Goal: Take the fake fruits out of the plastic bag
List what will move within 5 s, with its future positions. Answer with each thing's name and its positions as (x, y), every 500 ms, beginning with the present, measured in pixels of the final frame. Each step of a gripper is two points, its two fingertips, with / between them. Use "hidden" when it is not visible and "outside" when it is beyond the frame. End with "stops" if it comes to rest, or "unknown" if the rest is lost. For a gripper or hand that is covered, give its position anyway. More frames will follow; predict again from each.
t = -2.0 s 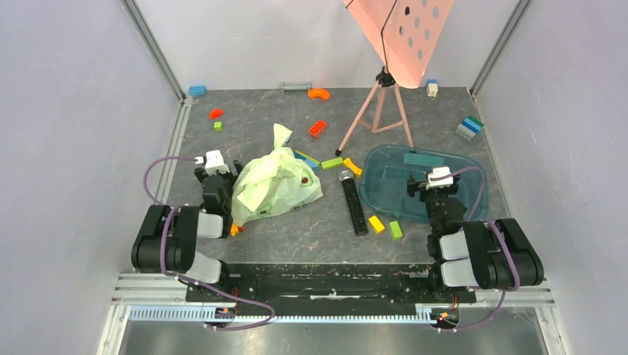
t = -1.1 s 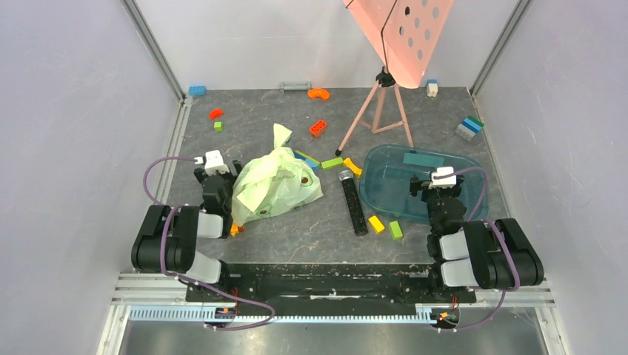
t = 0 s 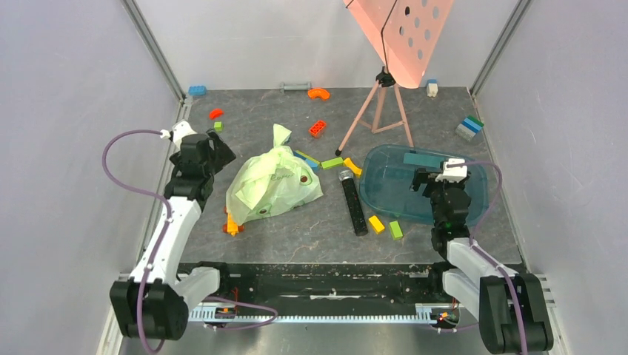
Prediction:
light green plastic bag: (274, 182) (274, 182) (274, 182) (274, 182) (274, 182) (274, 182) (277, 183) (279, 184) (282, 184) (287, 187) (293, 191)
robot's left gripper: (202, 166)/(225, 150) (203, 171)/(226, 155) (223, 170)/(246, 157) (231, 175)/(253, 164) (227, 167)/(251, 159) (232, 168)/(256, 162) (245, 175)/(265, 170) (249, 172)/(266, 168) (262, 174)/(267, 173) (262, 172)/(262, 172) (255, 170)/(255, 170)
robot's right gripper: (416, 168)/(446, 170) (388, 176)/(413, 171) (339, 194)/(353, 172) (302, 169)/(313, 144) (287, 168)/(295, 147) (290, 164)/(292, 159) (295, 164)/(296, 164) (299, 168)/(299, 168) (301, 170)/(301, 170) (309, 171)/(309, 171) (328, 170)/(328, 170)

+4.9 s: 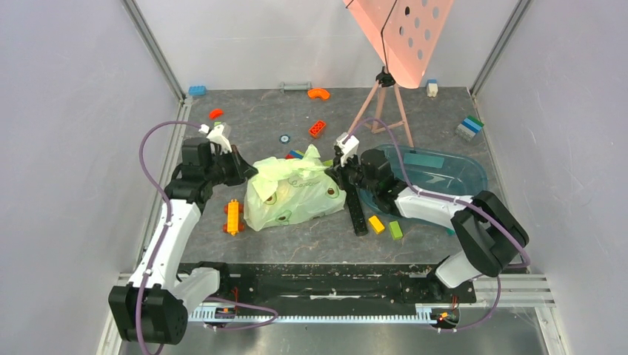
robot's left gripper: (256, 171)/(256, 171) (249, 171)/(249, 171) (255, 171)/(255, 171) (256, 172)/(256, 172) (255, 172)/(255, 172) (254, 172)/(254, 172) (254, 171)/(254, 171) (246, 169)/(246, 169) (235, 169)/(250, 165) (261, 156)/(279, 167) (270, 162)/(290, 188)
robot's right gripper: (326, 170)/(326, 170) (337, 173)/(339, 172) (327, 174)/(341, 153) (308, 165)/(313, 141) (303, 167)/(303, 148) (306, 160)/(306, 156) (316, 160)/(316, 160) (343, 157)/(343, 157) (339, 161)/(339, 161) (335, 161)/(335, 161) (331, 159)/(331, 159)

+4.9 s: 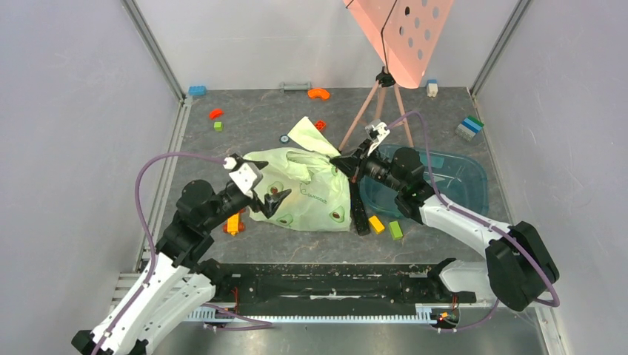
light green plastic bag: (299, 186) (299, 186) (299, 186) (303, 187) (304, 188) (298, 184) (287, 156) (288, 158) (292, 170) (295, 191) (298, 203)
robot's left gripper: (270, 163)/(291, 187) (279, 157)/(295, 185) (294, 167)/(303, 186) (290, 159)/(290, 159) (285, 155)/(285, 155) (278, 150)/(278, 150) (249, 95)/(249, 95) (239, 145)/(239, 145) (247, 167)/(247, 167) (251, 138)/(251, 138) (257, 161)/(257, 161)
robot's right gripper: (331, 159)/(331, 159) (331, 161)/(331, 161) (331, 160)/(331, 160) (334, 159)/(335, 159) (324, 164)/(335, 145) (309, 139)/(311, 135) (304, 82)/(305, 82) (340, 147)/(340, 147) (348, 154)/(348, 154) (339, 121)/(344, 117) (346, 144)/(356, 136)

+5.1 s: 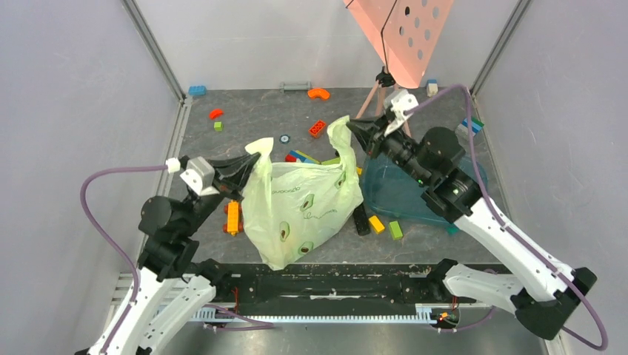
light green plastic bag: (298, 202) (292, 183) (290, 181) (289, 181) (289, 177) (285, 159) (276, 137) (278, 158) (269, 167) stops
robot's left gripper: (259, 150)/(259, 150) (264, 121)/(264, 121) (266, 120)/(266, 120) (269, 120)/(269, 120) (268, 120)/(268, 120) (248, 79)/(248, 79) (246, 95)/(246, 95) (253, 146)/(253, 146) (251, 161)/(251, 161) stops
robot's right gripper: (347, 122)/(349, 120) (320, 116)/(333, 106) (337, 132)/(360, 107) (335, 196)/(344, 161) (311, 211)/(313, 181) (292, 96)/(292, 96) (308, 125)/(319, 115) (329, 147)/(347, 128) (291, 149)/(300, 137) (272, 158)/(281, 148) (263, 157)/(272, 148)

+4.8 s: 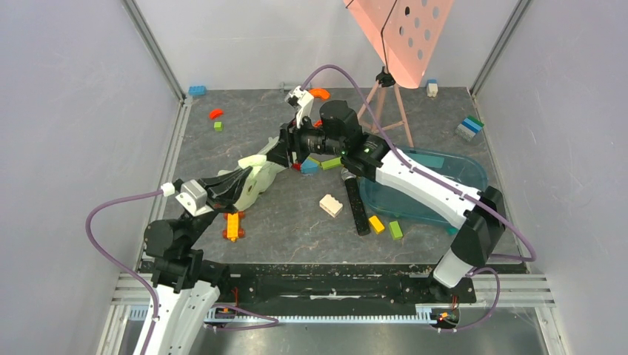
light green plastic bag: (269, 167) (272, 165) (275, 166) (274, 173) (271, 178) (270, 171) (271, 161) (286, 163) (298, 165) (293, 166) (288, 166)
robot's left gripper: (251, 164)/(251, 164) (252, 165)/(252, 165) (244, 163)/(244, 163) (244, 165)/(244, 165) (248, 179)/(248, 179) (249, 184)/(249, 184) (251, 185)/(251, 185) stops
robot's right gripper: (265, 156)/(274, 147) (258, 158)/(266, 150) (275, 173)/(287, 165) (308, 196)/(321, 186) (291, 181)/(304, 170) (266, 183)/(278, 173) (256, 149)/(272, 142) (306, 131)/(326, 125) (298, 149)/(316, 137) (279, 175)/(296, 162) (264, 175)/(280, 163)

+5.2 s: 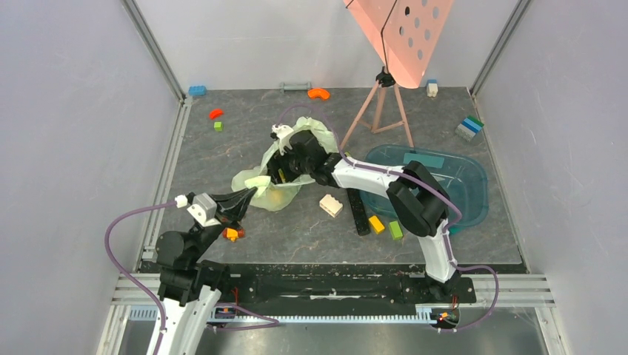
light green plastic bag: (286, 167) (295, 178) (296, 174) (291, 170) (287, 175) (285, 178) (285, 178) (290, 178) stops
yellow fake fruit: (279, 187) (282, 191) (282, 190) (281, 185) (278, 187) hidden hidden (280, 188) (284, 171) (293, 169) (302, 172)
robot's right gripper: (266, 180)/(281, 169) (293, 201)/(305, 189) (283, 190)/(299, 176) (268, 185)/(284, 174) (266, 195)/(281, 183) (267, 201)/(284, 187) (271, 197)/(285, 185) (280, 195)/(292, 185) (282, 181)/(294, 170) (293, 182)/(305, 170) (302, 197)/(313, 184)

